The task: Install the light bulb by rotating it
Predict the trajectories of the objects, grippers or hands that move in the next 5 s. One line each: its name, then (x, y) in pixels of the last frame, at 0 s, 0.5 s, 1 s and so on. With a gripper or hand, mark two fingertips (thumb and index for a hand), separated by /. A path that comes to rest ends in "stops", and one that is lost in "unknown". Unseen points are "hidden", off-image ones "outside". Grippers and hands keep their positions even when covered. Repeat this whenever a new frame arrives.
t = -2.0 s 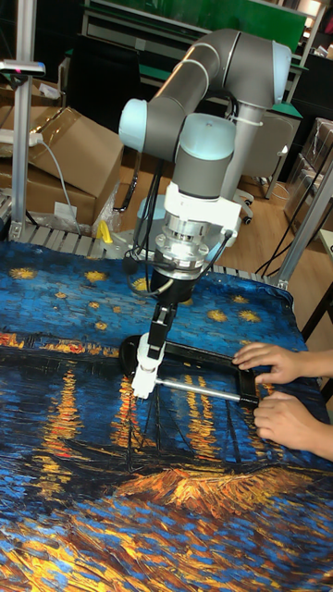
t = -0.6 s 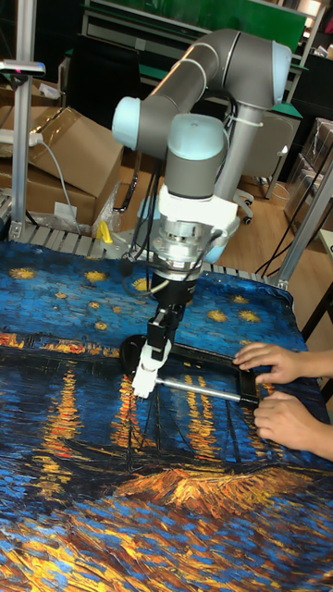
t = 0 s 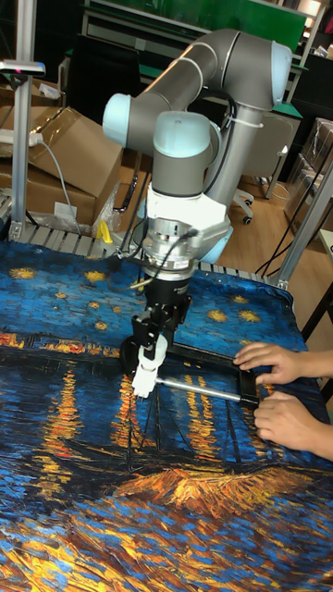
black two-finger gripper: (149, 359)/(165, 344) (146, 359)/(168, 348) (142, 358)/(170, 348) (138, 357)/(173, 349) (136, 351)/(171, 343) (134, 339)/(166, 329) (142, 348)/(164, 332) (151, 356)/(162, 336) (156, 362)/(161, 339) (156, 361)/(161, 341) (157, 360)/(163, 342)

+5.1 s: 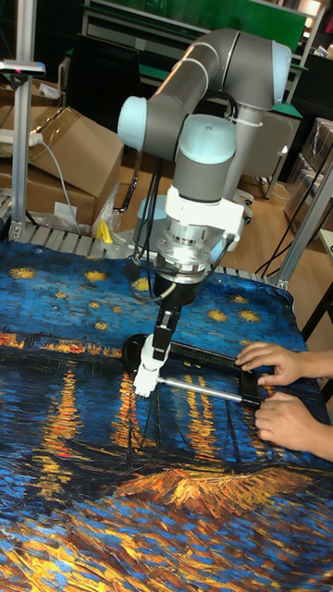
black two-finger gripper: (158, 359)/(163, 342) (156, 359)/(166, 344) (155, 359)/(169, 346) (145, 357)/(165, 342) (140, 355)/(161, 338) (143, 354)/(158, 335) (147, 356)/(158, 337) (151, 358)/(158, 338) (154, 359)/(159, 340) (157, 359)/(161, 342) (156, 359)/(163, 343)

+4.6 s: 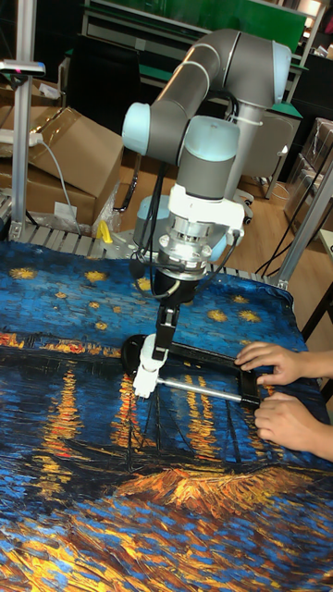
white light bulb: (153, 352) (154, 352) (155, 353) (156, 353) (156, 352) (156, 352) (157, 352) (161, 349) stops
white bulb socket: (145, 382) (145, 382) (146, 382) (146, 382) (146, 382) (146, 382) (148, 381) (151, 379) stops
black two-finger gripper: (158, 359)/(161, 343) (156, 359)/(164, 343) (154, 359)/(166, 344) (152, 358)/(168, 344) (148, 358)/(170, 347) (145, 358)/(171, 350) (143, 356)/(172, 353) (147, 355)/(177, 351) (144, 347)/(179, 342) (142, 341)/(180, 333) (149, 336)/(179, 321)
hand on the left: (257, 381)/(241, 368) (257, 381)/(241, 368) (257, 381)/(241, 368) (257, 381)/(241, 368) (257, 381)/(241, 368) (258, 382)/(242, 369) (260, 383)/(244, 370) (263, 385)/(247, 371) (264, 386)/(247, 371) (263, 385)/(246, 371) (262, 383)/(244, 369)
hand on the right: (262, 402)/(255, 414) (262, 402)/(255, 414) (262, 402)/(255, 414) (262, 402)/(255, 414) (262, 402)/(255, 414) (263, 403)/(256, 415) (264, 404)/(257, 416) (267, 406)/(260, 418) stops

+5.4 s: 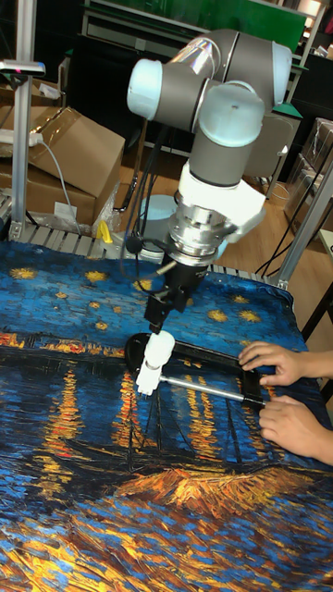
white bulb socket: (149, 379) (149, 379) (149, 379) (149, 380) (149, 381) stops
black two-finger gripper: (155, 333)/(178, 311) (162, 344)/(174, 319) (167, 350)/(173, 324) (167, 353)/(170, 328) (165, 355)/(167, 331) (163, 357)/(165, 335) (164, 358)/(165, 338) (163, 359)/(165, 341) (161, 358)/(164, 341) (158, 358)/(163, 341) (156, 357)/(163, 341)
hand on the left: (260, 381)/(243, 368) (207, 377)/(186, 359) (217, 375)/(196, 356) (234, 375)/(213, 359) (248, 375)/(229, 362) (260, 376)/(241, 365) stops

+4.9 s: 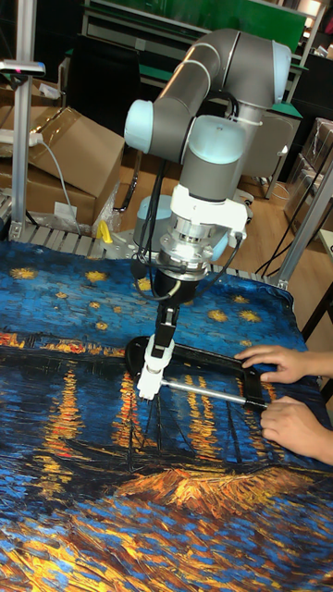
black two-finger gripper: (157, 357)/(163, 341) (156, 357)/(163, 341) (155, 357)/(163, 340) (154, 356)/(165, 341) (152, 355)/(168, 344) (150, 354)/(172, 347) (148, 353)/(174, 349) (147, 352)/(175, 350) (147, 350)/(176, 349) (143, 347)/(179, 344) (148, 343)/(179, 333)

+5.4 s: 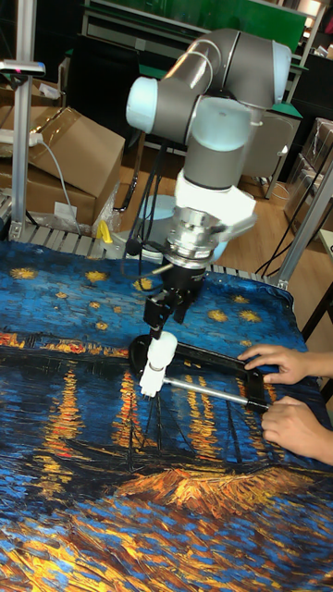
white light bulb: (162, 350) (162, 351) (162, 351) (161, 352) (165, 356) stops
white bulb socket: (152, 381) (153, 382) (153, 382) (153, 383) (156, 387) stops
black two-finger gripper: (155, 339)/(178, 323) (160, 344)/(177, 325) (166, 349)/(175, 328) (172, 354)/(173, 330) (171, 354)/(172, 333) (170, 354)/(172, 334) (171, 353)/(172, 333) (172, 352)/(173, 332) (172, 352)/(172, 331) (170, 353)/(171, 332) (168, 354)/(169, 333)

